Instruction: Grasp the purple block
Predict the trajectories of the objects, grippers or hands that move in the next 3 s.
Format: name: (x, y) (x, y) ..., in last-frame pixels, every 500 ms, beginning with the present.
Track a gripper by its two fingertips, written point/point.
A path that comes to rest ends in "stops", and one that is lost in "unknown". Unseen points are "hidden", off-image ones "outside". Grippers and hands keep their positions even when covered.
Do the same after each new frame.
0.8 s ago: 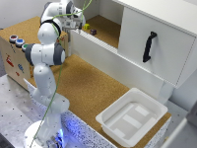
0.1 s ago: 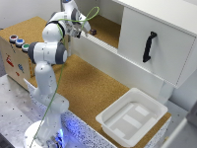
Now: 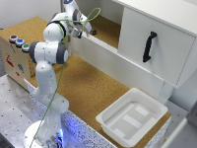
purple block: (93, 32) (93, 32) (93, 32) (93, 32) (92, 32) (89, 31) (84, 31)
gripper: (87, 32)/(80, 29) (92, 31)/(85, 28) (95, 30)/(87, 26) (95, 29)/(89, 26) (93, 29)/(91, 28) (90, 27)/(88, 26) (84, 29)/(81, 28)

